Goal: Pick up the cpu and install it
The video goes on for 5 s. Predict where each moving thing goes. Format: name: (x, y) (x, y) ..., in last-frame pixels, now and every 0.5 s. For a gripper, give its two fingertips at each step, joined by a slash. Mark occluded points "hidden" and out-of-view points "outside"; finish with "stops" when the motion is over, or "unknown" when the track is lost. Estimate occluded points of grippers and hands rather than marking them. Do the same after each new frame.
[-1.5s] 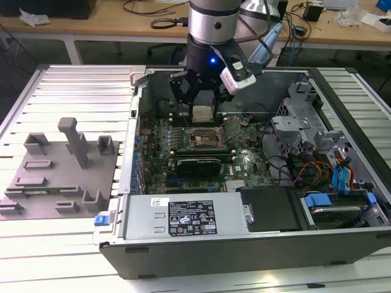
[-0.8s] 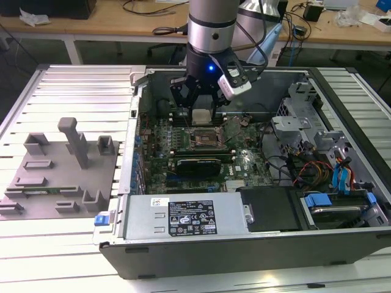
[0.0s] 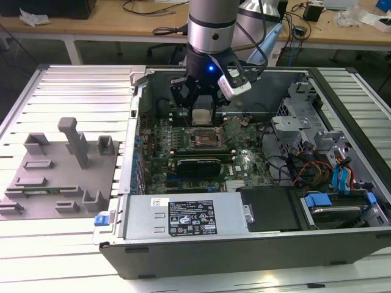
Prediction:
gripper: (211, 118)/(191, 119) (211, 118)/(191, 119) (211, 119)/(192, 119) (211, 120)/(192, 118) (212, 120)/(192, 118) (212, 121)/(193, 117) (212, 122)/(194, 116) (212, 123)/(195, 116) (211, 124)/(196, 115) stops

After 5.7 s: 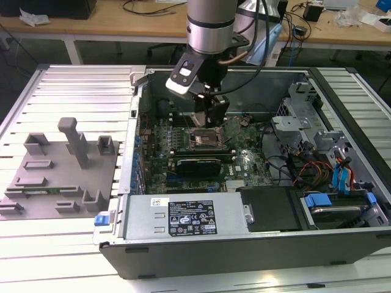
square silver CPU: (202, 119) (202, 119) (202, 120) (203, 120) (203, 120) (203, 122) (203, 125) (203, 127) (204, 128) (204, 130) (204, 132)
gripper: (209, 127)/(200, 115) (208, 128)/(201, 115) (207, 128)/(202, 115) (206, 129)/(203, 115) (206, 129)/(203, 115) (206, 131)/(203, 118) (205, 134)/(203, 121) (206, 137)/(202, 123) (206, 139)/(202, 125) (207, 140)/(203, 126) (207, 141)/(204, 128)

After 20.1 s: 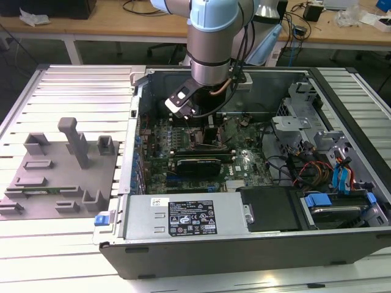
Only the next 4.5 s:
gripper: (207, 145)/(205, 133) (207, 145)/(205, 132) (208, 145)/(206, 132) (208, 145)/(205, 131) (208, 141)/(206, 127) (208, 141)/(206, 127) (208, 137)/(207, 132) stops

